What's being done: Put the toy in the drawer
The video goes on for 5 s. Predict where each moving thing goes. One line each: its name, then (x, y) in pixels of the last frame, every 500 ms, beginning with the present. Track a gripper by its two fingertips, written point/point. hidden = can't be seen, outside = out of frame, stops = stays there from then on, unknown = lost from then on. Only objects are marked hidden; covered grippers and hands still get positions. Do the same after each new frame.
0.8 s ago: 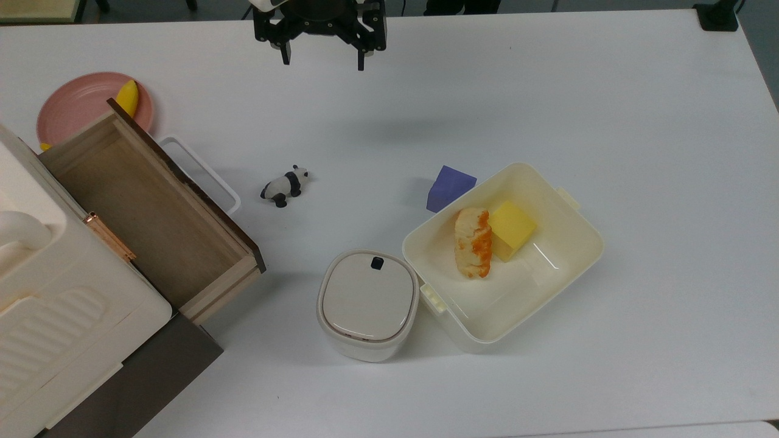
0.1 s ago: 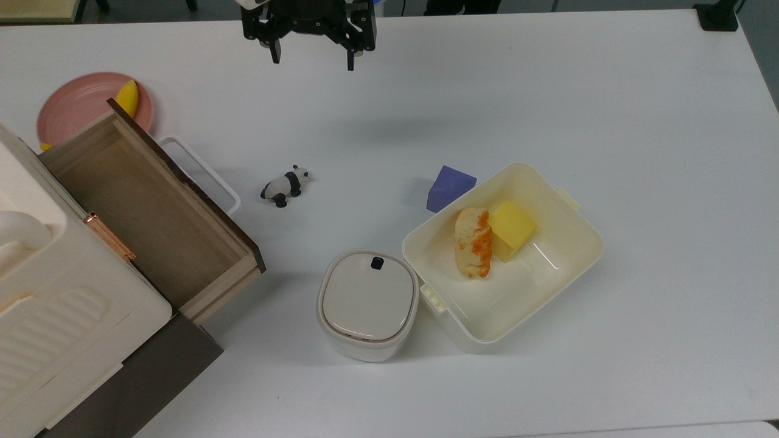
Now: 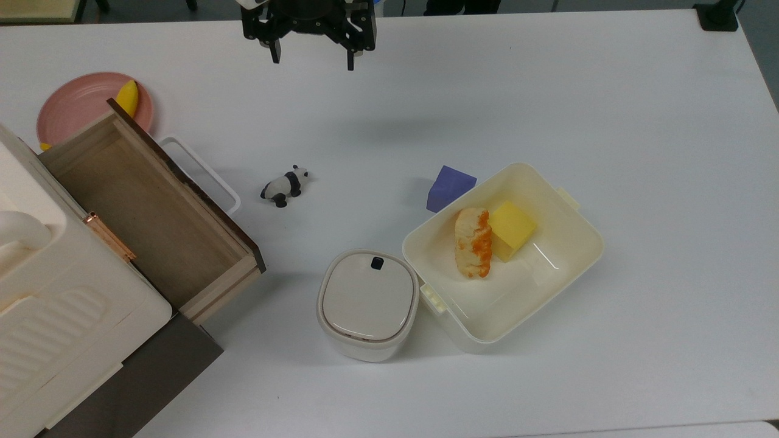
toy panda: (285, 186) (285, 186) (285, 186) (285, 186) (285, 186) (284, 186) (285, 176) (251, 162) (157, 178) (136, 225) (144, 230)
gripper: (280, 58)/(348, 64) (280, 62)/(348, 68) (282, 73)/(347, 77) (301, 123)/(360, 130) (276, 156)/(320, 181) (268, 168)/(308, 193) (277, 178)/(297, 187) (279, 148)/(305, 153) (143, 185)/(164, 195) (135, 216)/(161, 230) (185, 181)/(242, 200)

